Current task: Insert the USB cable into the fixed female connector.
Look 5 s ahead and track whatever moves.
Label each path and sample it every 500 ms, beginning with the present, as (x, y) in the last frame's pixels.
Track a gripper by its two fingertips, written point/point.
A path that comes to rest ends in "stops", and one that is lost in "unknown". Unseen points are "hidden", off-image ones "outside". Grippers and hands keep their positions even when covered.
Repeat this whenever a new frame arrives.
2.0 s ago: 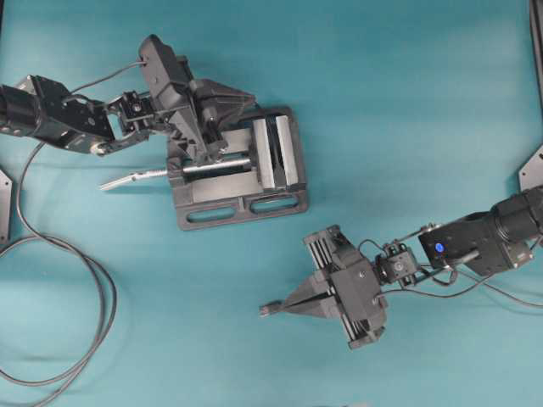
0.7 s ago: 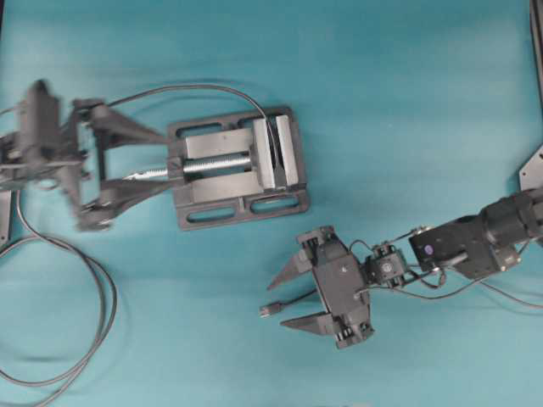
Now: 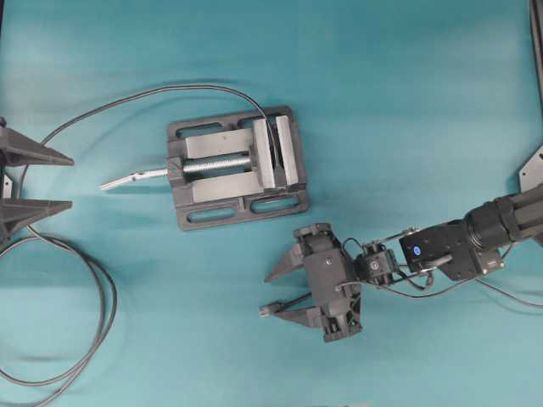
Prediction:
black USB cable plug: (271, 309) (271, 307) (272, 311) (275, 318) (277, 324) (272, 321) (256, 290) (260, 253) (278, 223) (292, 216) (290, 212)
robot's right gripper: (278, 325)/(266, 282) (278, 330)/(269, 293) (286, 329)/(278, 297) (290, 334)/(284, 315) (288, 337)/(283, 322) (285, 337)/(280, 322) (264, 299)/(264, 283) (266, 261)/(271, 247) (280, 229)/(292, 219) (296, 222)/(310, 216) (290, 221)/(305, 216)

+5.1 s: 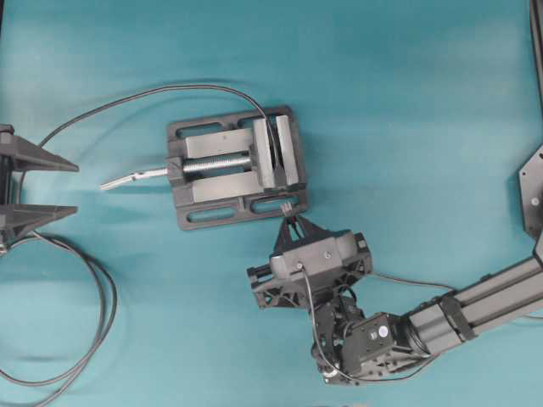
black USB cable plug: (288, 212) (285, 207) (285, 204) (284, 200) (284, 197) stops
robot's right gripper: (288, 219)/(303, 215) (284, 214)/(299, 210) (285, 212)/(300, 208) (285, 205)/(300, 201) (285, 203)/(300, 199) (283, 202)/(298, 198) (282, 199)/(297, 196) (277, 198)/(292, 195) (273, 195)/(288, 191) (272, 191)/(287, 187) (270, 188)/(285, 184)

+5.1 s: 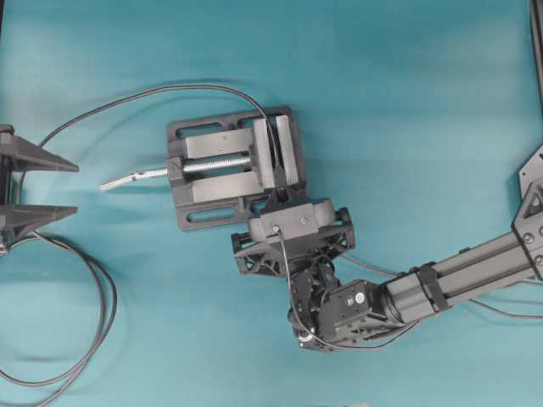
robot's right gripper: (270, 188)/(285, 184) (270, 186)/(285, 182) (268, 184)/(283, 180) (266, 183)/(281, 179) (265, 180)/(279, 176) (265, 179)/(280, 175) (265, 179)/(280, 175) (264, 180)/(279, 175) (265, 180)/(280, 176) (265, 180)/(280, 176) (258, 183)/(287, 174)

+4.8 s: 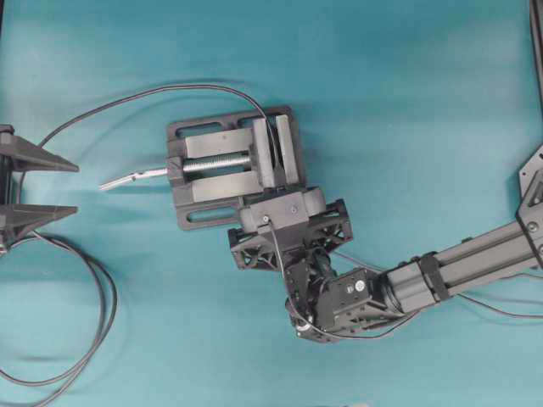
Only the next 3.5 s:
robot's right gripper: (257, 182)/(286, 174) (260, 186)/(290, 179) (266, 192)/(296, 185) (274, 203)/(303, 196) (278, 212)/(307, 204) (289, 210)/(316, 197) (318, 193)/(344, 176) (350, 167)/(372, 144)

